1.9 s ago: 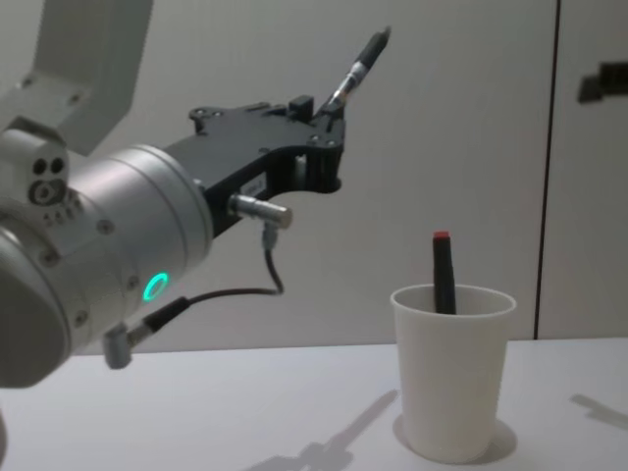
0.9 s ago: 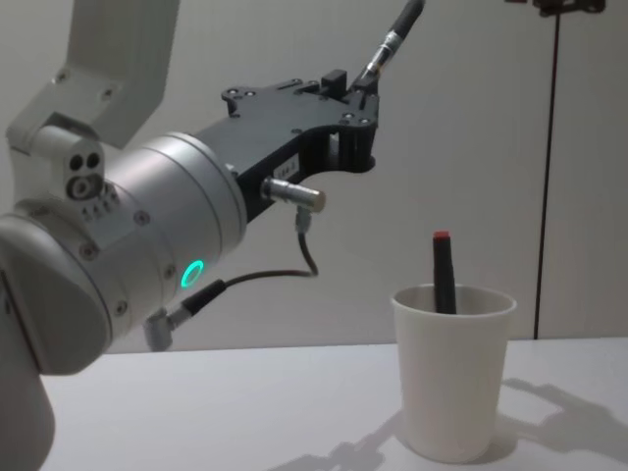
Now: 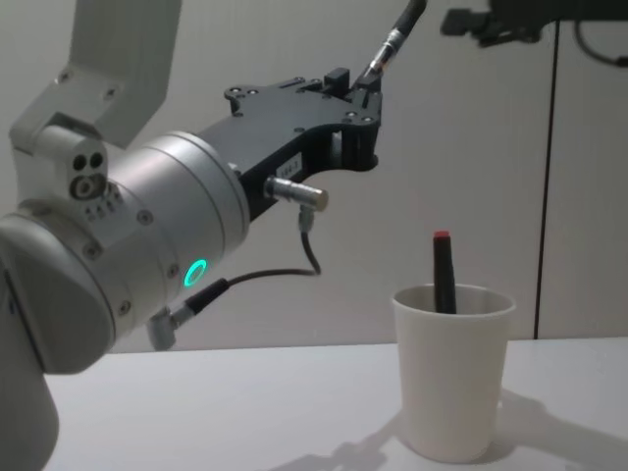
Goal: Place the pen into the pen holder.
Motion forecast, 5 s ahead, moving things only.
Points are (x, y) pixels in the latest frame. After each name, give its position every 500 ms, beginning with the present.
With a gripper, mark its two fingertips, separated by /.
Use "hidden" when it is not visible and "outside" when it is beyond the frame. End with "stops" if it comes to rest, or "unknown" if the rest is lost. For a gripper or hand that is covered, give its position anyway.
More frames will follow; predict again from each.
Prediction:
right gripper: (449, 23)/(424, 0) (381, 60)/(336, 0) (373, 77)/(322, 2) (385, 72)/(347, 1) (396, 68)/(372, 0) (401, 68)/(385, 0) (394, 73)/(380, 0) (388, 78)/(376, 0) (386, 77)/(373, 0) (379, 63)/(366, 8) (377, 55)/(366, 14)

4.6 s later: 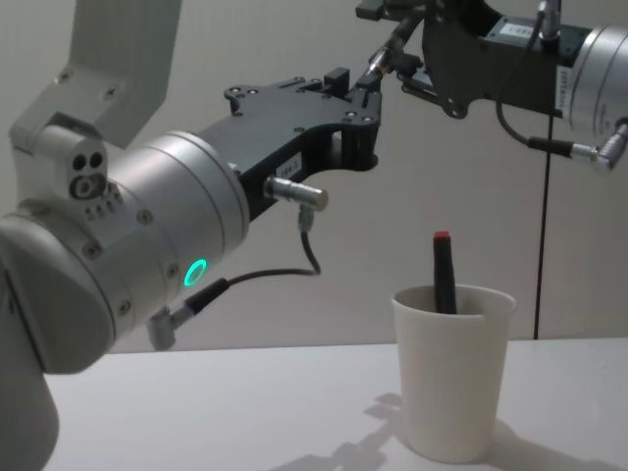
black and silver pen: (386, 55) (386, 55) (387, 55) (388, 57) (390, 57) (412, 41) (465, 29) (501, 68) (519, 145) (515, 184) (492, 181)
left gripper: (341, 74)/(371, 80) (341, 74)/(371, 81) (341, 74)/(371, 81) (335, 72)/(380, 82) (312, 68)/(408, 86) (299, 67)/(419, 88) (299, 67)/(418, 89) (287, 70)/(405, 95) (241, 78)/(354, 111) (223, 77)/(335, 114) (218, 78)/(329, 116)
right gripper: (378, 60)/(364, 10) (377, 54)/(367, 16) (377, 48)/(370, 21) (377, 47)/(371, 25) (377, 47)/(371, 25) (403, 20)/(395, 0) (454, 4)/(448, 1) (479, 36)/(469, 22) (487, 112)/(476, 102) (481, 148)/(471, 151) (458, 143)/(448, 148)

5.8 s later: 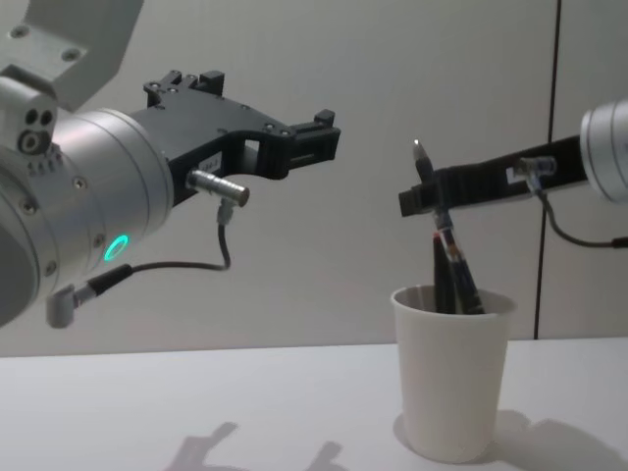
black and silver pen: (448, 236) (437, 298) (430, 335) stops
left gripper: (215, 78)/(326, 116) (215, 78)/(326, 116) (215, 78)/(326, 116) (215, 78)/(326, 116) (215, 78)/(326, 116) (219, 98)/(327, 134) (222, 129)/(325, 164) (221, 170)/(317, 202) (220, 203)/(311, 233) stops
right gripper: (415, 198)/(405, 204) (418, 201)/(387, 213) (422, 202)/(371, 218) outside outside outside outside outside (616, 146)/(527, 161) (624, 205)/(537, 221) (626, 242)/(544, 259)

